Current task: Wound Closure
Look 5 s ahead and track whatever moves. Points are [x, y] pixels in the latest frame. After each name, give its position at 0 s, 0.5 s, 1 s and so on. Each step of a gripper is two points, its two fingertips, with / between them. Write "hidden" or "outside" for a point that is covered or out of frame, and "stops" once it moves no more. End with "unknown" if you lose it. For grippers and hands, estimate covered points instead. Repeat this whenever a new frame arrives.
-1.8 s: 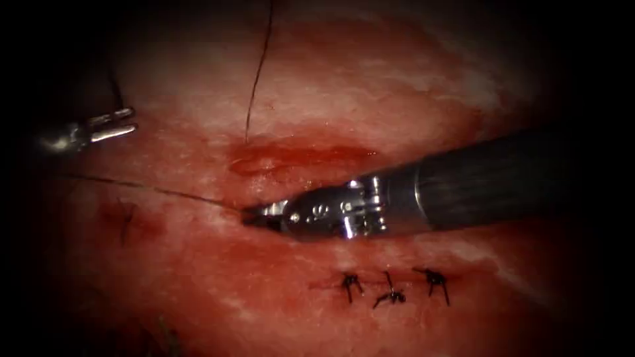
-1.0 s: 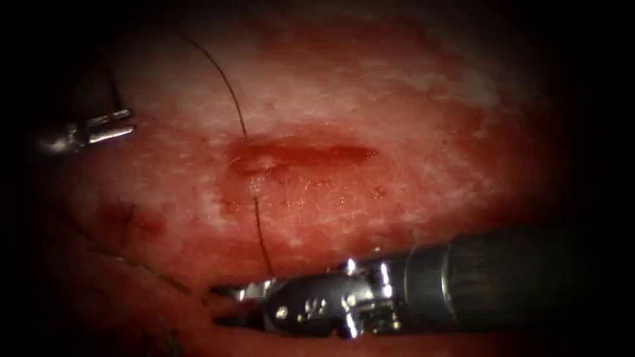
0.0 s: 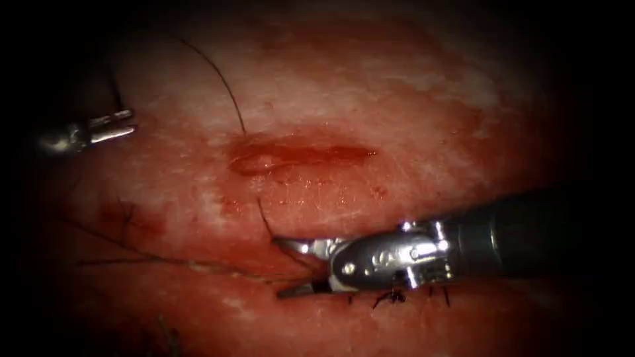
dark suture thread: [203, 223] [208, 233] [208, 233] [206, 233] [193, 213] [201, 227] [229, 222] [209, 216] [196, 210] [210, 218] [216, 218]
right gripper: [272, 240]/[277, 295] [299, 204]/[304, 260] [274, 189]/[282, 233] [250, 191]/[259, 233] [243, 218]/[245, 227] [235, 299]/[237, 307] [227, 329]/[231, 339] [251, 224]/[258, 265] [233, 235]/[234, 245] [230, 280]/[233, 299] [224, 270]/[234, 323]

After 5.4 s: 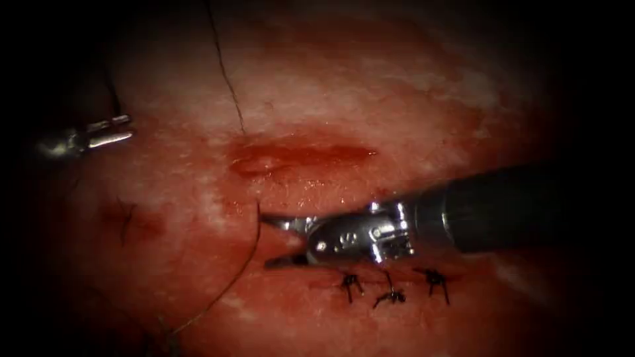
dark suture thread: [208, 218] [217, 216] [226, 214] [231, 216] [230, 215] [210, 216] [219, 221] [224, 216] [208, 203] [192, 191] [187, 191]
right gripper: [260, 217]/[265, 265] [239, 271]/[244, 301] [218, 324]/[223, 338] [235, 276]/[241, 309] [243, 223]/[249, 261] [235, 253]/[237, 272] [220, 287]/[229, 320] [219, 277]/[230, 316] [229, 248]/[235, 274] [239, 220]/[241, 232] [241, 214]/[244, 234]

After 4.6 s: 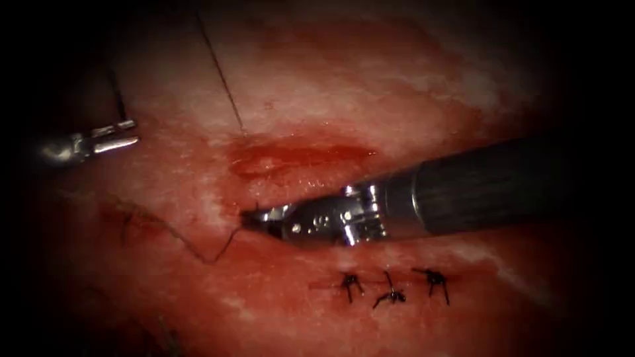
dark suture thread: [189, 188] [187, 192] [185, 195] [184, 198] [184, 183] [198, 223] [195, 183] [193, 149] [195, 156] [207, 187] [248, 172]
left gripper: [135, 123]/[138, 140] [134, 123]/[137, 140] [133, 124]/[136, 140] [132, 124]/[135, 141] [133, 124]/[136, 141] [135, 124]/[138, 141] [136, 125]/[138, 141] [136, 125]/[138, 142] [135, 126]/[138, 143] [136, 127]/[139, 143] [147, 130]/[150, 147]
right gripper: [241, 214]/[242, 224] [241, 214]/[244, 236] [241, 214]/[247, 249] [241, 214]/[249, 261] [243, 220]/[244, 230] [227, 284]/[229, 295] [238, 232]/[243, 265] [243, 210]/[248, 243] [237, 251]/[240, 263] [250, 270]/[254, 289] [319, 163]/[324, 203]

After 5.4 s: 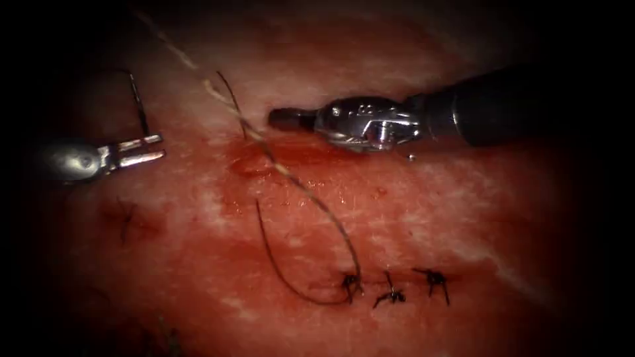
dark suture thread: [248, 167] [252, 167] [258, 161] [303, 167] [303, 167] [305, 167] [314, 167] [320, 167] [327, 165] [333, 161] [348, 159]
right gripper: [268, 116]/[269, 122] [248, 89]/[231, 111] [213, 93]/[209, 104] [215, 86]/[214, 93] [211, 98]/[210, 106] [218, 100]/[214, 114] [253, 68]/[237, 104] [232, 70]/[214, 99] [216, 70]/[207, 85] [209, 61]/[207, 69] [210, 44]/[204, 60]

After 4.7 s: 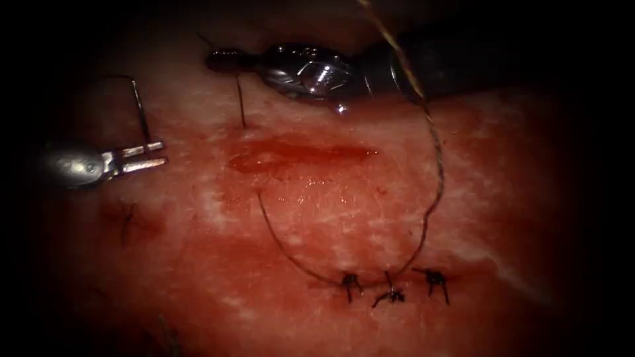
dark suture thread: [335, 159] [340, 158] [291, 154] [280, 154] [284, 160] [291, 167] [302, 150] [237, 166] [211, 179] [219, 183] [226, 183]
curved suture needle: [143, 121] [143, 121] [133, 127] [131, 148] hidden hidden hidden hidden [131, 238] stops
left gripper: [163, 145]/[167, 161] [158, 133]/[166, 163] [122, 95]/[153, 182] outside outside [428, 170]/[468, 340] [437, 183]/[476, 325] [404, 226]/[417, 282] [273, 196]/[275, 214] [197, 163]/[200, 178] [209, 161]/[212, 176]
right gripper: [207, 56]/[205, 63] [224, 36]/[213, 56] [273, 17]/[250, 46] [271, 19]/[248, 51] [265, 25]/[243, 56] [257, 31]/[236, 62] [253, 34]/[234, 65] [253, 35]/[234, 66] [258, 45]/[240, 80] [281, 98]/[271, 139] [265, 150]/[262, 194]

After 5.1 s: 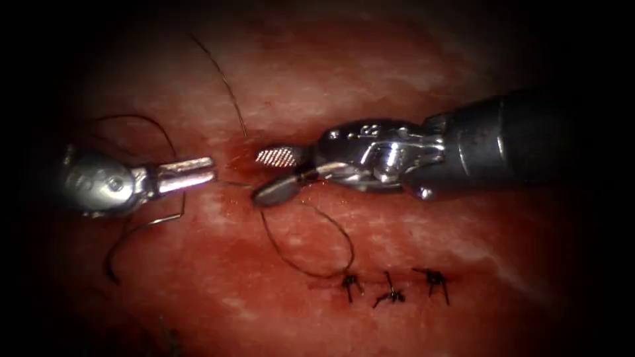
dark suture thread: [226, 183] [230, 176] [235, 169] [234, 164] [233, 162] [233, 162] [233, 163] [237, 163] [243, 160] [242, 155] [236, 162]
curved suture needle: [131, 238] [131, 246] [132, 249] [124, 251] [112, 253] [107, 254] [105, 256] [104, 259] stops
left gripper: [212, 161]/[215, 176] [204, 144]/[216, 198] [161, 104]/[190, 196] [140, 120]/[170, 212] [132, 102]/[165, 186] [142, 76]/[172, 141] [164, 84]/[177, 113] [176, 101]/[180, 114] [184, 112]/[188, 125] [193, 91]/[197, 104] [203, 111]/[206, 122]
right gripper: [256, 157]/[253, 200] [246, 167]/[246, 190] [255, 168]/[256, 178] [264, 162]/[265, 172] [266, 160]/[268, 170] [265, 162]/[267, 172] [264, 167]/[266, 178] [268, 145]/[270, 155] [268, 118]/[269, 127] [233, 144]/[233, 152] [213, 137]/[214, 145]

